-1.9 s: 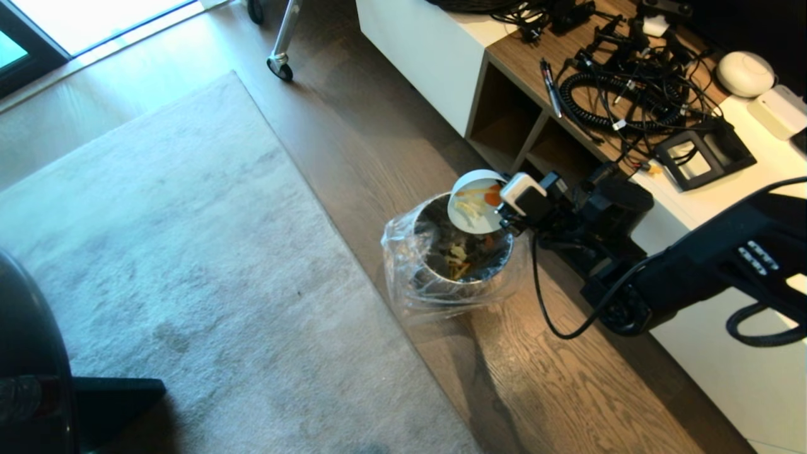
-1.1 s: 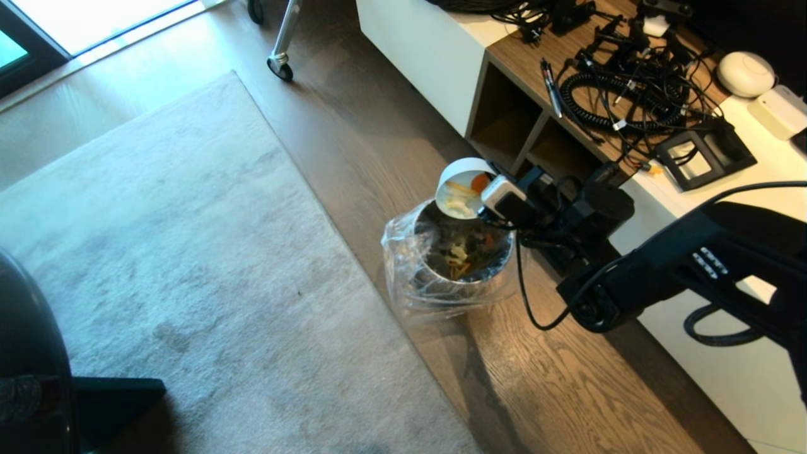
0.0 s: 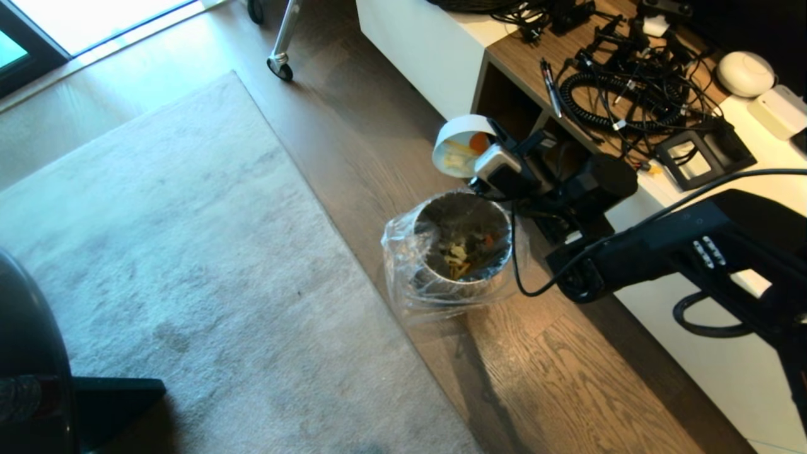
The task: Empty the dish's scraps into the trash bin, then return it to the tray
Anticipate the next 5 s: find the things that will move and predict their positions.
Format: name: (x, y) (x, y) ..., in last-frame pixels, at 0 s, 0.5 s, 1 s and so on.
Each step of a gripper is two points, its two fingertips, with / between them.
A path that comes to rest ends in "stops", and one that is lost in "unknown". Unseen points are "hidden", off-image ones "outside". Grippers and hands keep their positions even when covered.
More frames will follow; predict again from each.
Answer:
white bowl: (465, 146) (462, 143) (459, 132) (451, 133) (453, 121) (463, 92) (468, 85) (472, 158) (505, 149) (477, 144) (455, 124)
yellow and orange food scraps: (463, 153) (456, 156) (451, 148) (441, 148) (440, 138) (445, 112) (450, 109) (464, 175) (503, 164) (473, 164) (455, 149)
robot's right gripper: (487, 122)/(489, 121) (486, 117)/(488, 115) (482, 105)/(484, 103) (472, 101)/(473, 98) (472, 91)/(474, 89) (490, 53)/(492, 50) (495, 47)/(497, 44) (484, 139)/(486, 137) (510, 130)/(510, 128) (472, 129)/(472, 127) (456, 88)/(456, 87)

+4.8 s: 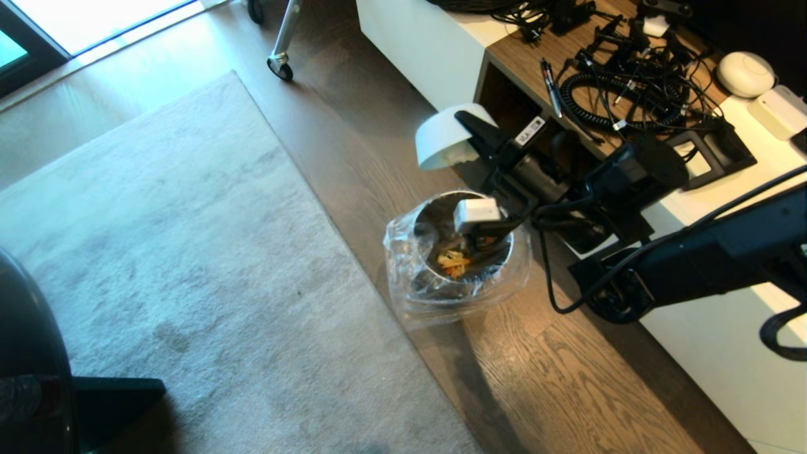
white bowl: (456, 136) (453, 107) (460, 98) (468, 81) (471, 65) (470, 74) (467, 80) (466, 89) (474, 139) (523, 185) (609, 234)
yellow and orange food scraps: (455, 159) (455, 135) (455, 206) (455, 259) stops
robot's right gripper: (457, 114)/(457, 113) (456, 79)/(457, 77) (469, 60)/(470, 57) (485, 44)/(486, 41) (492, 17)/(494, 14) (490, 33)/(492, 30) (485, 30)/(487, 27) (482, 76)/(484, 73) (498, 117)/(500, 114) (541, 154)/(543, 152) (647, 204)/(650, 203)

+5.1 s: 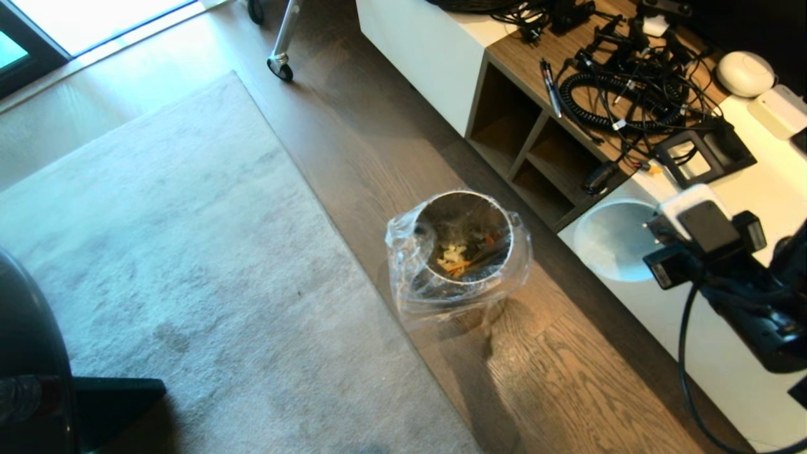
white bowl: (622, 241) (715, 343) (743, 398) (764, 448) (770, 450) stops
robot's right gripper: (660, 216)/(662, 215) (762, 327)/(766, 326) outside outside outside outside outside stops

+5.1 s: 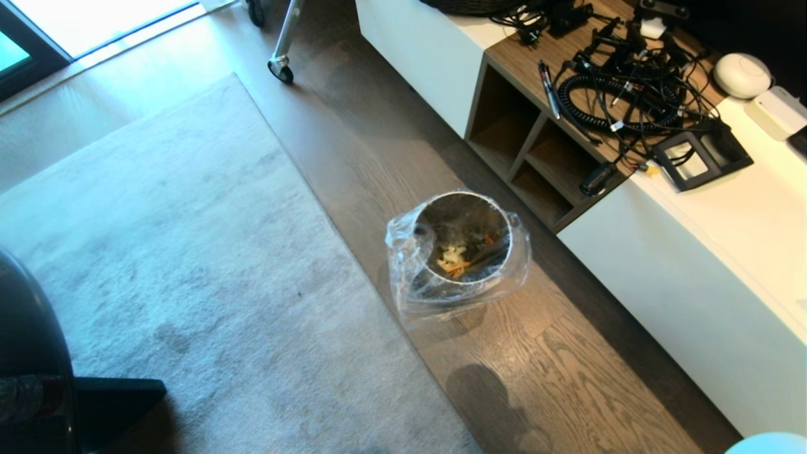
yellow and orange food scraps: (455, 259) (453, 273) (451, 289) (450, 304) hidden hidden hidden hidden hidden hidden hidden

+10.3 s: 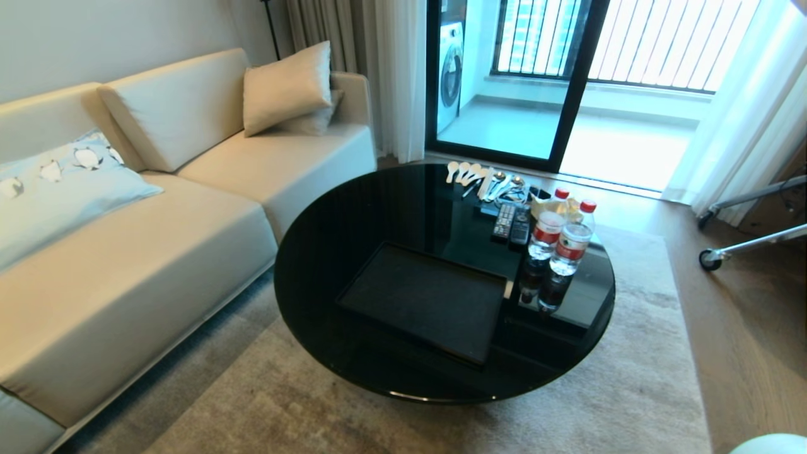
white bowl: (773, 451) (773, 451) (773, 451) (763, 441) (746, 425) (729, 408) (661, 376) (568, 337) (474, 298) (485, 309) (497, 320)
robot's right gripper: outside outside outside outside outside (780, 405)/(782, 403) (610, 306)/(612, 305) (489, 271)/(490, 271) (501, 297)/(502, 297) (516, 307)/(517, 308) (521, 328)/(523, 328)

